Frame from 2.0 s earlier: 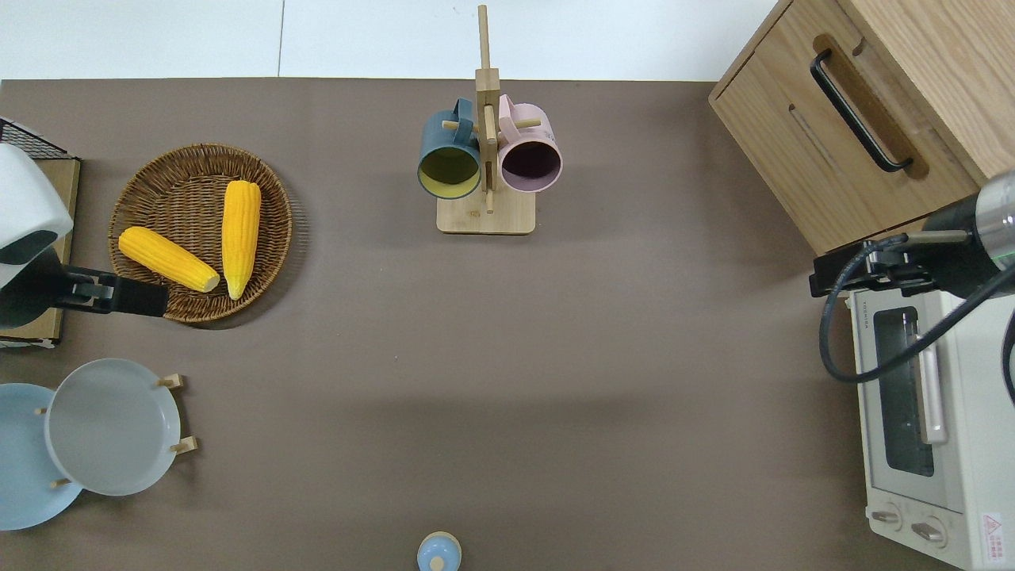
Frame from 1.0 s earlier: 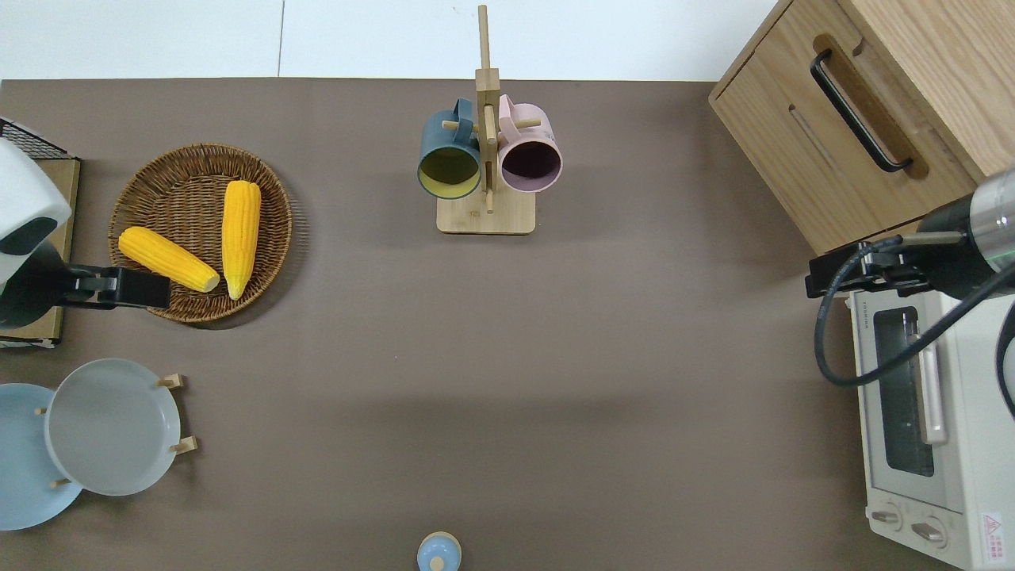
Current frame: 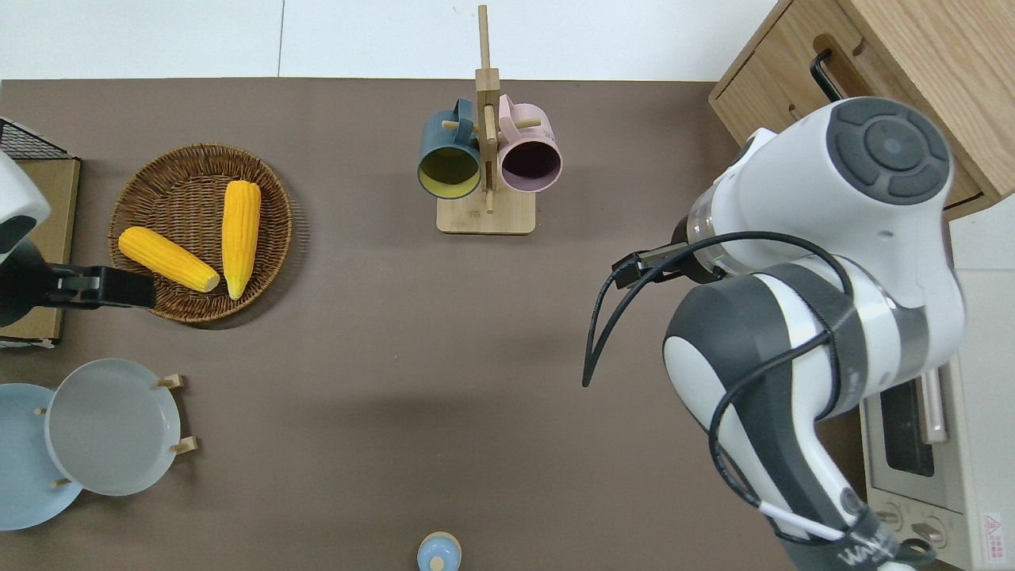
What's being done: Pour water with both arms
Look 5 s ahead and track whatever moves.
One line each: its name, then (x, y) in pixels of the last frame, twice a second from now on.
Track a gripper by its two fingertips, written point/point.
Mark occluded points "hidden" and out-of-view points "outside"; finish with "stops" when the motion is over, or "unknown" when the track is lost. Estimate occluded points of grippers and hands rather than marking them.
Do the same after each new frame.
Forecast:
pink mug: (530, 149) (530, 149) (530, 149) (530, 149) (530, 149) (528, 148) (526, 147) (541, 148) (567, 151) (594, 154) (614, 184)
right gripper: (679, 254)/(688, 270) (634, 231)/(644, 247) (590, 209)/(600, 223) (562, 189)/(575, 196) (545, 171)/(563, 165) (540, 161)/(557, 153) (541, 160)/(556, 154) (557, 162)/(571, 154) (584, 164)/(598, 156) (611, 166)/(625, 157) (631, 194)/(645, 185)

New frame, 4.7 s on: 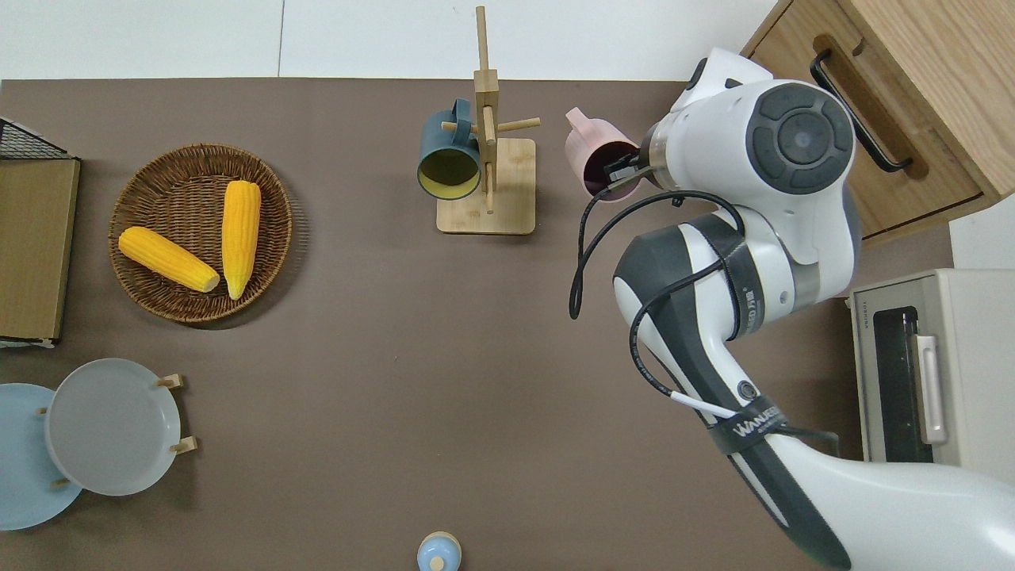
pink mug: (603, 155) (620, 198) (637, 240) (483, 337) (413, 354) (370, 366) (370, 359) stops
clear glass: hidden hidden hidden (135, 311) (204, 351) (255, 363) (254, 363) (266, 383) (291, 427) (316, 470) (347, 476)
left gripper: outside outside outside (134, 285)/(146, 328) (206, 325)/(214, 370) (258, 338)/(265, 382) (257, 338)/(264, 382) (265, 360)/(278, 398) (282, 408)/(308, 432) (298, 457)/(339, 466) (325, 463)/(372, 469)
right gripper: (620, 167)/(634, 157) (637, 207)/(651, 199) (654, 248)/(667, 240) (496, 334)/(512, 334) (425, 351)/(441, 351) (384, 366)/(400, 366) (383, 359)/(403, 359) (446, 336)/(466, 339) (583, 295)/(597, 304) (720, 254)/(729, 270) (851, 262)/(856, 281)

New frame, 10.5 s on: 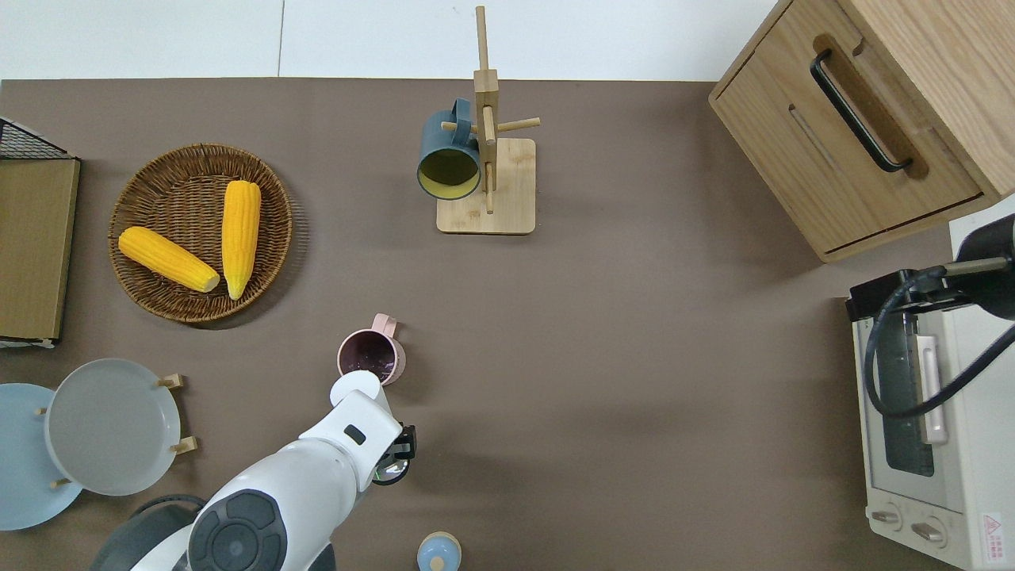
clear glass: (387, 458) (350, 447) (254, 397) (175, 339) hidden hidden hidden hidden hidden hidden hidden
left gripper: (365, 443)/(409, 454) (332, 431)/(371, 444) (263, 374)/(246, 414) (176, 315)/(178, 359) outside outside outside outside outside outside outside

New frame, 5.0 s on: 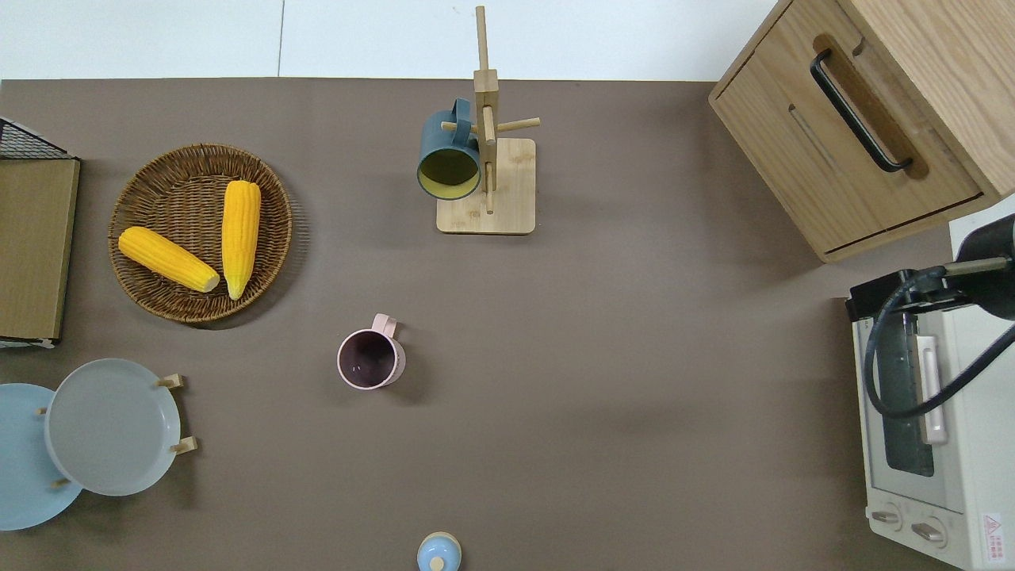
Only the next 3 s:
left gripper: outside outside outside outside outside (109, 255)/(105, 269) (140, 265)/(135, 279)

